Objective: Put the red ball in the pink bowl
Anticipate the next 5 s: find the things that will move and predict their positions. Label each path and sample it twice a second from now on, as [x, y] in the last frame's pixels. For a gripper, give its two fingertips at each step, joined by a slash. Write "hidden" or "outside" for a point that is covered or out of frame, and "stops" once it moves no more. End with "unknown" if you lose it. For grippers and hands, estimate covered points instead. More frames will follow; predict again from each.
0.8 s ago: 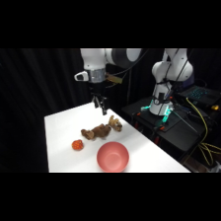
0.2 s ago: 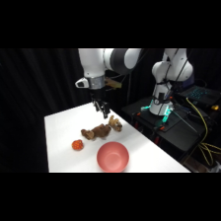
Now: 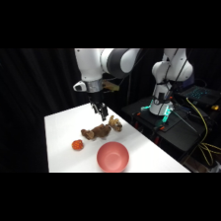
red knobbly ball: [78, 145] [78, 145] [78, 145] [78, 145] [77, 146] [76, 147] [74, 146] [76, 144] [93, 142] [111, 140] [120, 140]
black robot gripper: [96, 113]/[104, 121] [88, 121]/[95, 129] [84, 131]/[91, 138] [82, 140]/[88, 147] [80, 142]/[85, 149] [78, 144]/[81, 149] [76, 145]/[78, 147] [79, 142]/[80, 144] [95, 139]/[97, 140] [111, 136]/[114, 137] [120, 136]/[123, 137]

